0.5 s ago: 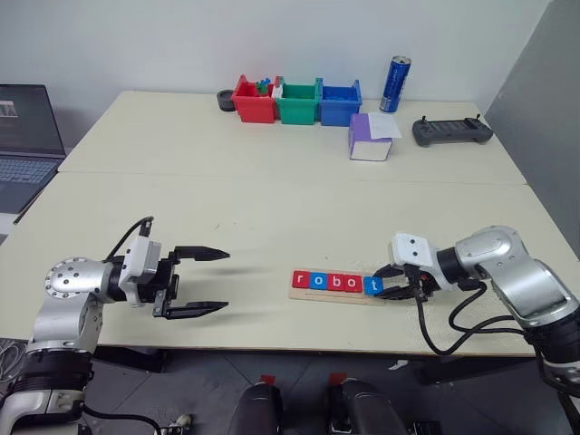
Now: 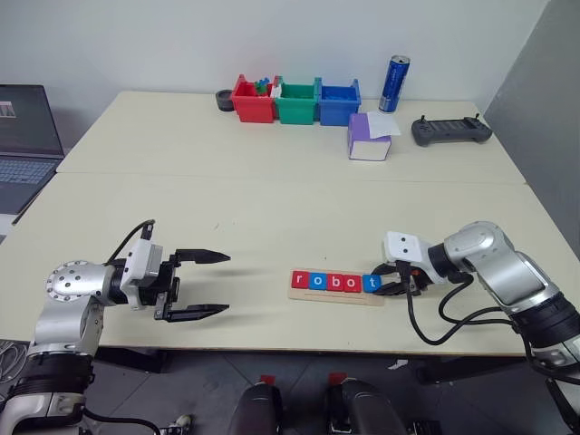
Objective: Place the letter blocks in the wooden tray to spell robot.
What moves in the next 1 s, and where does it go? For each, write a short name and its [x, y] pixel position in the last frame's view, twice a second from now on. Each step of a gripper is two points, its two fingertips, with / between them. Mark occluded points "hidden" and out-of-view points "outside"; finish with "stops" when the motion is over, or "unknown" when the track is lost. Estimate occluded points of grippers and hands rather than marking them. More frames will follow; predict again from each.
right gripper: [371, 274]/[372, 293] [366, 273]/[368, 292] [365, 262]/[369, 299]

